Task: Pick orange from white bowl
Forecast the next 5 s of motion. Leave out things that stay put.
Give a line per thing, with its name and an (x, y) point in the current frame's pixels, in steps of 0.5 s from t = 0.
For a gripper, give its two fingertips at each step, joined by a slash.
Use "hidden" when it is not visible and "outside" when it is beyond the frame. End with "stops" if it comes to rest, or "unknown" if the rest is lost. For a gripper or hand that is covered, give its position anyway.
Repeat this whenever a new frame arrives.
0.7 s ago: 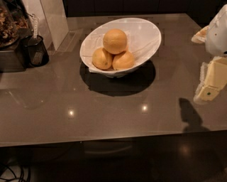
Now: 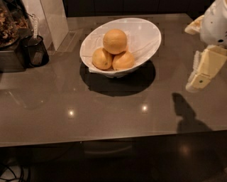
robot gripper: (190, 89)/(186, 30) (178, 68)/(174, 15) (165, 47)/(161, 0) (151, 43)/(146, 0) (137, 39)/(131, 0) (130, 41)/(124, 0) (123, 42)/(117, 1) (120, 50)/(115, 15) (116, 53)/(111, 23) (111, 52)/(109, 30) (110, 51)/(108, 31)

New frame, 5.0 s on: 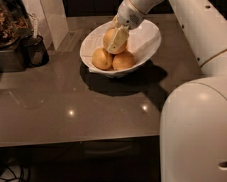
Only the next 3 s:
large orange: (115, 42) (114, 41) (117, 36) (120, 30) (129, 36) (142, 47) (154, 59)
robot gripper: (110, 51)/(108, 31) (110, 50)/(107, 30) (112, 47)/(109, 26) (116, 42)/(111, 20) (125, 48)/(120, 24) (136, 59)/(132, 34) (147, 70)/(145, 43)

